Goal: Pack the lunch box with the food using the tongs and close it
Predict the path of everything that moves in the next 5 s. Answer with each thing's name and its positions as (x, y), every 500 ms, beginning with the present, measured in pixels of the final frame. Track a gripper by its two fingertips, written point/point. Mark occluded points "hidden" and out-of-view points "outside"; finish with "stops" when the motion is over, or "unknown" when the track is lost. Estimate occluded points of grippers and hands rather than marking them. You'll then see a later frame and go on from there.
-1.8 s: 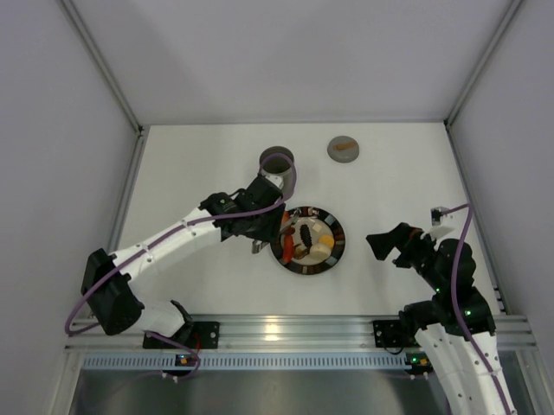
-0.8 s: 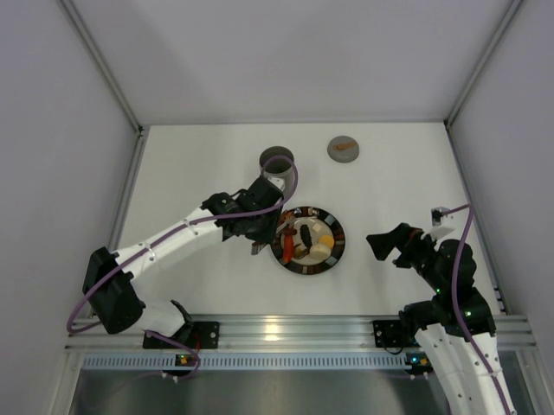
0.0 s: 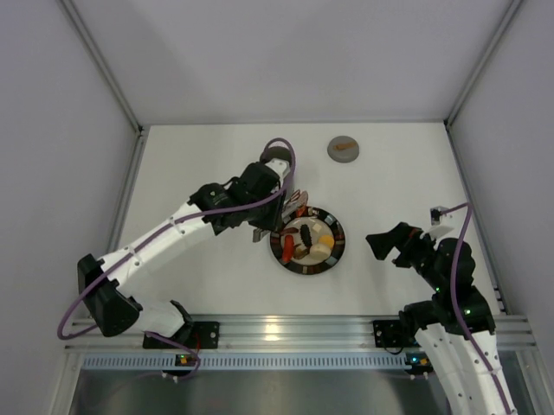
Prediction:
metal tongs: (279, 216) (270, 185) (264, 167) (264, 169) (266, 188) (267, 222) (267, 238) (269, 241) stops
orange food slice: (300, 206) (287, 169) (278, 149) hidden hidden hidden hidden hidden hidden hidden hidden
robot's left gripper: (271, 220)/(280, 223) (261, 172)/(271, 174) (255, 172)/(264, 173) (252, 174)/(267, 175) (259, 182)/(273, 184) (258, 233)/(272, 239) (251, 242)/(266, 248) (255, 243)/(269, 250) stops

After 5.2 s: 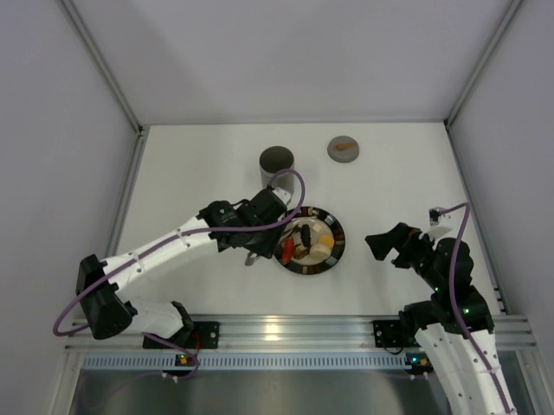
metal tongs: (272, 243) (272, 243) (273, 241) (275, 234) (276, 208) (263, 168) (265, 174) (266, 180) (261, 205) (261, 255) (265, 264)
dark red meat slice: (292, 230) (292, 231) (292, 229) (293, 219) (297, 185) (278, 140) hidden hidden hidden hidden hidden
robot's left gripper: (258, 244)/(272, 251) (259, 245)/(273, 252) (264, 246)/(273, 251) (268, 238)/(276, 242) (270, 213)/(278, 217) (256, 175)/(266, 176) (253, 181)/(268, 184) (254, 180)/(272, 184) (249, 208)/(266, 214) (247, 258)/(262, 265) (253, 265)/(266, 272)

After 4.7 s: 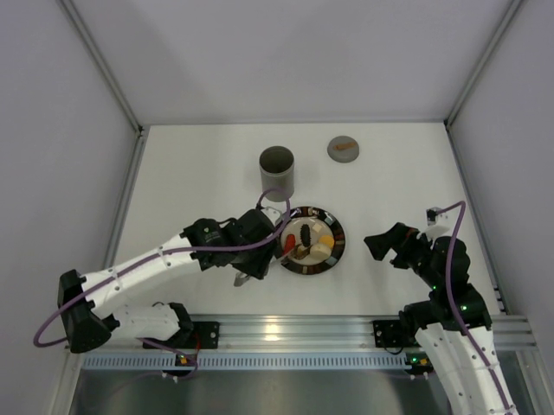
metal tongs: (264, 263) (265, 264) (270, 237) (270, 194) (266, 180) (263, 179) (265, 177) (269, 202) (275, 232) (283, 242) (289, 249)
red sausage: (288, 247) (287, 246) (291, 216) (287, 166) (280, 157) (275, 159) hidden hidden hidden hidden hidden
robot's left gripper: (250, 264)/(266, 272) (256, 267)/(266, 272) (262, 243)/(272, 247) (263, 198)/(274, 201) (252, 185)/(262, 187) (254, 186)/(264, 188) (254, 183)/(268, 186) (263, 197)/(277, 201) (259, 239)/(275, 244) (271, 243)/(287, 248) (277, 247)/(292, 252)

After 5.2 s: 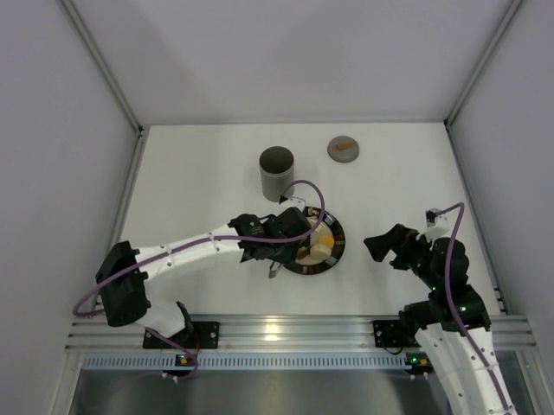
metal tongs: (290, 253) (289, 255) (293, 237) (284, 201) (271, 174) (262, 165) (267, 174) (282, 215) (287, 249) (291, 260) (293, 261)
black sea cucumber: (306, 236) (306, 236) (306, 228) (302, 190) (286, 159) (273, 148) hidden hidden hidden hidden hidden
robot's left gripper: (277, 251)/(291, 256) (281, 253)/(289, 256) (284, 237)/(292, 240) (281, 213)/(290, 215) (259, 174)/(268, 175) (253, 172)/(263, 172) (254, 175)/(269, 177) (269, 219)/(285, 226) (269, 257)/(285, 267) (278, 258)/(294, 267) (281, 260)/(296, 270)

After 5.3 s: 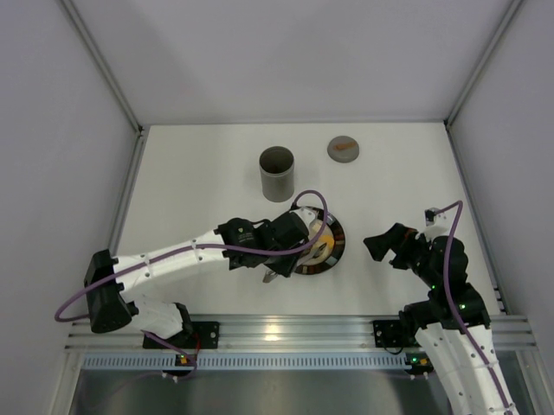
metal tongs: (294, 261) (292, 250) (277, 200) (268, 179) (268, 177) (278, 181) (286, 226) (288, 256) (287, 264) stops
cream steamed bun: (318, 249) (317, 235) (300, 170) hidden hidden hidden (278, 164) stops
robot's left gripper: (284, 262)/(294, 268) (284, 256)/(292, 261) (272, 205)/(282, 208) (256, 178)/(266, 179) (253, 177)/(271, 180) (266, 185)/(283, 189) (276, 243)/(291, 253) (275, 255)/(289, 265) (278, 263)/(287, 270) stops

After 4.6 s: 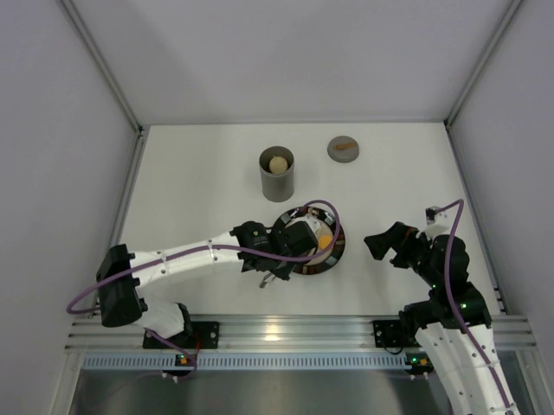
metal tongs: (287, 266) (287, 265) (289, 263) (291, 241) (278, 190) (271, 171) (271, 171) (277, 185) (288, 223) (297, 232) (300, 233)
robot's left gripper: (280, 264)/(286, 269) (278, 263)/(288, 271) (281, 264)/(288, 269) (287, 243)/(294, 248) (275, 184)/(284, 187) (261, 171)/(270, 173) (261, 175)/(273, 178) (268, 178)/(282, 182) (278, 221)/(292, 229) (285, 232)/(298, 239) (289, 234)/(302, 242)

